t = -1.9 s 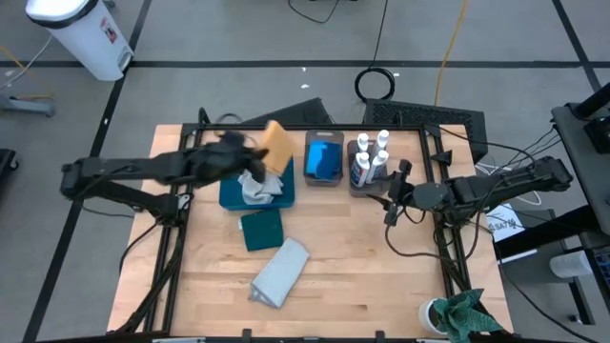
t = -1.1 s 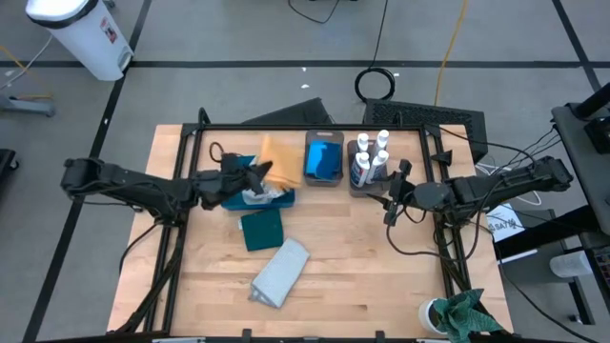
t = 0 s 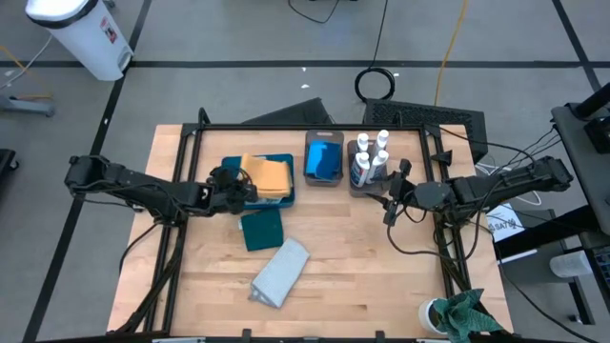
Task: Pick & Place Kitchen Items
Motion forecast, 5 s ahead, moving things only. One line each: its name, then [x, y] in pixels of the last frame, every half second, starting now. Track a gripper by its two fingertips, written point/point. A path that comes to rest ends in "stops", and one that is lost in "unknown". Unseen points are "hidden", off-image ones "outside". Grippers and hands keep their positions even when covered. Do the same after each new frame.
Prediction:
dark green cloth: [262, 230] [262, 230] [262, 230] [265, 229] [269, 229] [275, 230] [305, 234] [312, 234] [321, 234] [332, 233] [342, 232]
robot's left gripper: [248, 179]/[249, 179] [241, 184]/[252, 187] [233, 177]/[248, 182] [265, 198]/[272, 212] [265, 235]/[272, 249] [283, 236]/[287, 250] [310, 239]/[312, 254] [322, 225]/[320, 245] [300, 212]/[300, 233] [292, 207]/[295, 226] [297, 201]/[301, 220]
robot's right gripper: [367, 190]/[370, 179] [367, 190]/[370, 179] [367, 191]/[371, 180] [367, 191]/[371, 180] [367, 191]/[370, 180] [367, 191]/[370, 180] [365, 195]/[368, 184] [352, 222]/[353, 213] [330, 244]/[332, 234] [329, 254]/[329, 244] [366, 245]/[367, 235]

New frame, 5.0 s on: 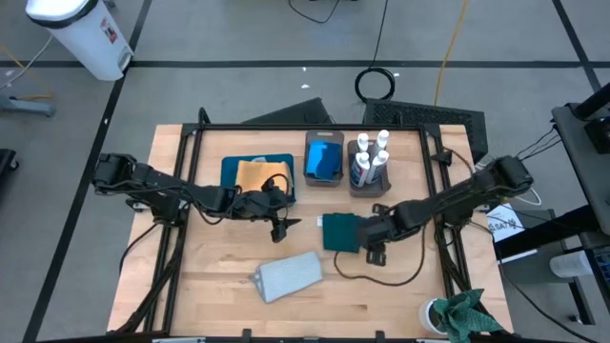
robot's left gripper: [297, 201]/[301, 220] [297, 201]/[302, 220] [298, 201]/[302, 219] [298, 200]/[303, 219] [300, 199]/[306, 217] [311, 204]/[314, 223] [327, 224]/[324, 244] [327, 224]/[326, 244] [327, 224]/[326, 243] [327, 224]/[326, 243] [330, 218]/[329, 238]
robot's right gripper: [366, 245]/[367, 235] [361, 239]/[367, 233] [355, 229]/[360, 224] [353, 227]/[355, 225] [354, 226]/[354, 226] [354, 225]/[354, 225] [347, 229]/[347, 229] [349, 240]/[349, 234] [350, 248]/[349, 231] [355, 239]/[356, 238] [351, 234]/[351, 234]

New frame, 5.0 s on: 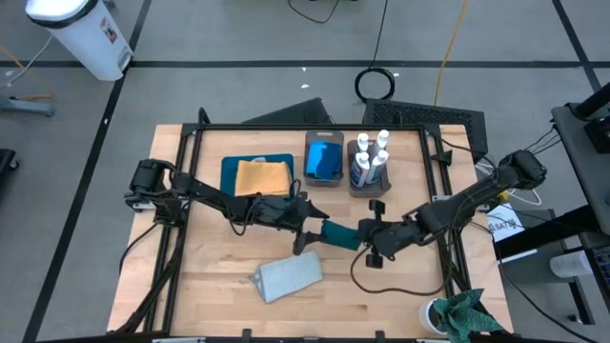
dark green cloth: [340, 235] [339, 234] [335, 235] [334, 235] [329, 229] [304, 201] [266, 183] [256, 174] stops
robot's left gripper: [330, 218]/[329, 238] [335, 218]/[335, 239] [338, 217]/[337, 239] [337, 227]/[337, 238] [331, 230]/[331, 231] [303, 194]/[303, 194] [262, 174]/[263, 174] [246, 165]/[249, 167] [245, 152]/[254, 161] [270, 180]/[274, 194] [289, 267]/[285, 285]
robot's right gripper: [351, 234]/[351, 234] [351, 233]/[351, 233] [347, 234]/[347, 234] [344, 232]/[344, 232] [347, 233]/[347, 227] [375, 217]/[377, 203] [368, 212]/[371, 200] [365, 203]/[368, 191] [365, 203]/[368, 191] [365, 205]/[368, 193] [360, 206]/[363, 193]

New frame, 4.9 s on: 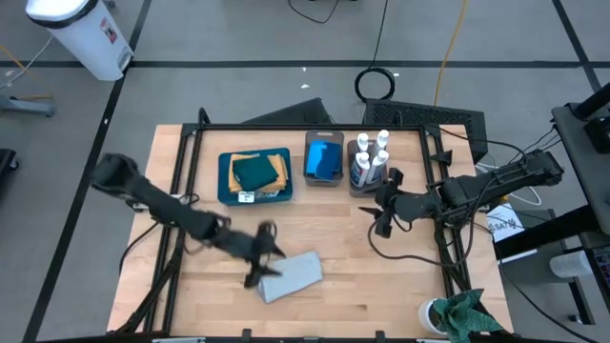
light gray cloth: [288, 276] [297, 273] [308, 260] [321, 241] [319, 237] [316, 238] [336, 246] stops
robot's left gripper: [285, 253]/[282, 271] [289, 286]/[289, 287] [314, 262]/[314, 263] [331, 243]/[331, 251] [323, 243]/[323, 256] [324, 243]/[323, 256] [328, 237]/[329, 249] [348, 226]/[346, 241] [347, 229]/[343, 245] [344, 221]/[341, 236] [345, 227]/[341, 242]
robot's right gripper: [361, 205]/[364, 193] [355, 213]/[358, 201] [357, 233]/[357, 221] [358, 234]/[360, 225] [348, 229]/[352, 223] [342, 236]/[344, 232] [357, 233]/[357, 233] [362, 241]/[362, 241] [354, 238]/[354, 238] [352, 237]/[352, 237] [348, 235]/[348, 235]

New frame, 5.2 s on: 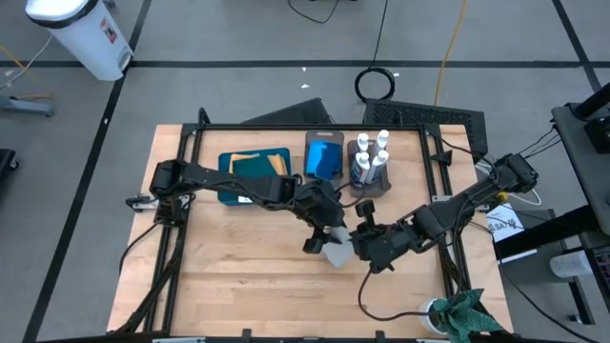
light gray cloth: [338, 246] [336, 242] [329, 220] [299, 194] [268, 167] [258, 163] [252, 165] stops
robot's left gripper: [346, 227]/[341, 242] [345, 236]/[340, 246] [331, 211]/[331, 213] [276, 160]/[277, 161] [254, 154]/[255, 154] [240, 164]/[241, 164] [230, 172]/[239, 173] [217, 167]/[230, 167] [223, 155]/[235, 160] [230, 161]/[239, 170] [237, 177]/[240, 189]
robot's right gripper: [348, 235]/[348, 235] [349, 235]/[349, 235] [361, 220]/[361, 213] [375, 207]/[376, 198] [369, 211]/[370, 204] [368, 211]/[369, 204] [365, 212]/[366, 205] [365, 212]/[366, 205] [366, 213]/[367, 206] [392, 197]/[392, 190] [404, 194]/[404, 188]

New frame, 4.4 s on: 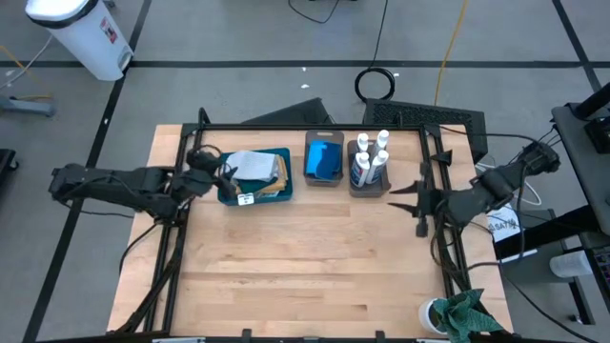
robot's left gripper: [228, 156]/[238, 165] [238, 176]/[242, 187] [237, 185]/[238, 198] [238, 190]/[238, 203] stops
robot's right gripper: [389, 200]/[390, 193] [403, 194]/[403, 188] [399, 206]/[398, 199] [390, 221]/[389, 215] [391, 226]/[389, 219] stops

